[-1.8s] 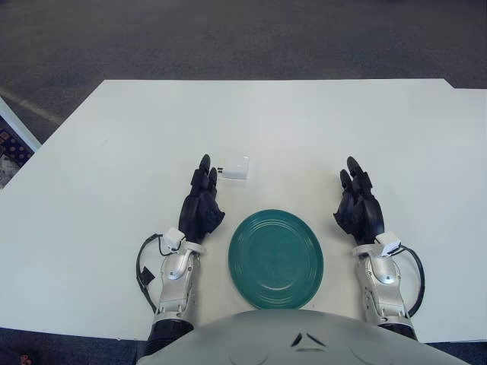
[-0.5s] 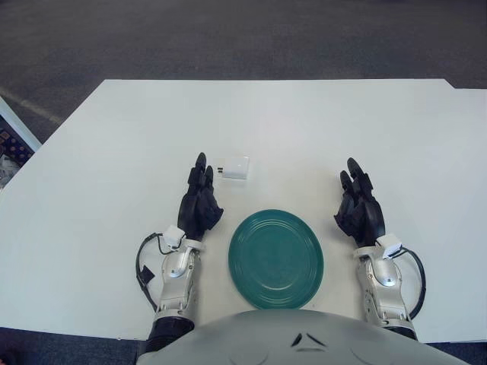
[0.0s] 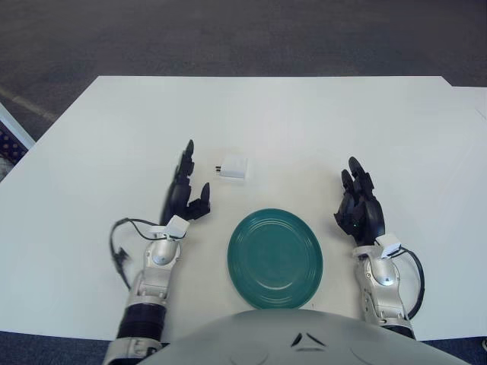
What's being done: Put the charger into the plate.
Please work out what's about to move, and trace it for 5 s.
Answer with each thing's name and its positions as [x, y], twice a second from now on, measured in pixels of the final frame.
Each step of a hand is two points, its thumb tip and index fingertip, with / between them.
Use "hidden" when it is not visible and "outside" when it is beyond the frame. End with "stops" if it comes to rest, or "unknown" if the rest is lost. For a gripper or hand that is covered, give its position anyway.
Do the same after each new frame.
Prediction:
left robot hand: [207, 183]/[191, 140] [221, 157]/[207, 95] [234, 176]/[246, 130] [233, 187]/[248, 146] [231, 198]/[251, 162] [229, 187]/[246, 150] [231, 177]/[244, 135] [233, 172]/[245, 126] [237, 173]/[247, 125] [237, 179]/[249, 134] [235, 182]/[247, 139]

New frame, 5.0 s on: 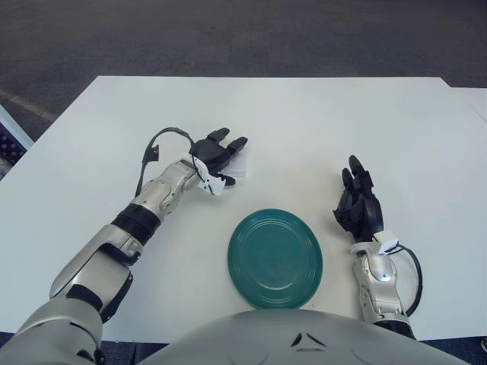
white charger: [233, 167] [226, 161] [218, 156] [218, 155] [218, 155] [221, 156] [226, 159] [240, 166] [259, 178] [278, 189] [291, 209]
left robot hand: [235, 182]/[247, 139] [227, 178]/[233, 142] [222, 172]/[224, 139] [222, 170]/[224, 139] [223, 169]/[223, 140] [224, 170]/[228, 140] [226, 173]/[234, 142] [237, 182]/[250, 149] [255, 194]/[272, 160] [273, 207]/[295, 170] [283, 227]/[313, 191]

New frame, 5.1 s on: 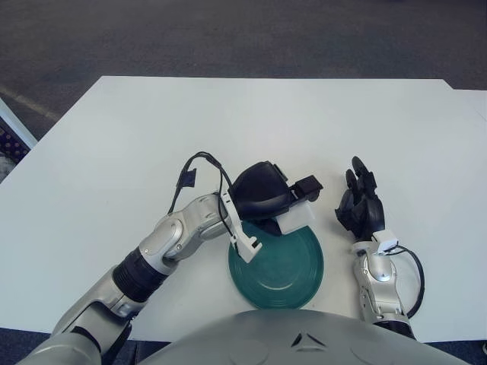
white charger: [293, 214] [293, 234] [296, 243] [292, 250] [287, 252] [282, 254] [282, 254] [282, 252] stops
left robot hand: [284, 232]/[316, 197] [280, 250]/[319, 217] [282, 259]/[323, 230] [278, 265]/[320, 238] [273, 268]/[315, 242] [269, 270]/[311, 244] [269, 271]/[310, 244] [267, 269]/[310, 241] stops
right robot hand: [348, 190]/[355, 157] [346, 194]/[354, 160] [343, 195]/[352, 161] [342, 197]/[349, 161] [342, 196]/[347, 160] [342, 194]/[346, 160] [342, 194]/[346, 160] [342, 194]/[346, 160] [340, 194]/[342, 160] [338, 195]/[339, 160] [337, 195]/[337, 160]

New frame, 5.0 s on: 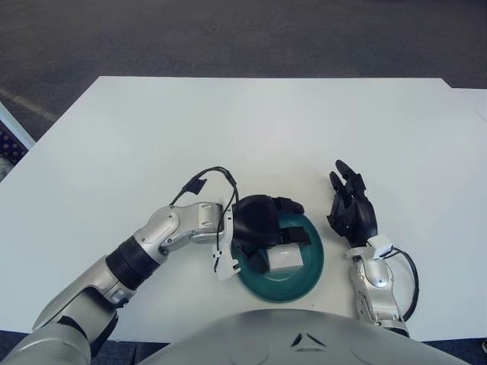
left robot hand: [265, 272]/[310, 241] [264, 258]/[310, 222] [267, 240]/[315, 192] [262, 220]/[304, 166] [242, 199]/[264, 158] [221, 177]/[224, 149] [217, 183]/[216, 152] [214, 184]/[211, 151] [214, 180]/[211, 144] [215, 177]/[212, 141] [216, 174]/[213, 140]

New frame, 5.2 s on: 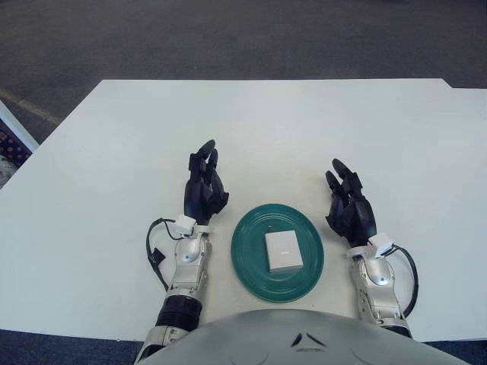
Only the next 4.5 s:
left robot hand: [216, 173]/[214, 140] [219, 178]/[213, 144] [221, 183]/[214, 154] [220, 182]/[208, 152] [219, 181]/[206, 150] [220, 182]/[209, 151] [220, 183]/[211, 151] [220, 184]/[213, 152] [220, 187]/[213, 155] [219, 190]/[213, 157]
right robot hand: [335, 196]/[334, 159] [335, 197]/[333, 159] [335, 196]/[332, 159] [335, 192]/[333, 156] [335, 187]/[334, 153] stops

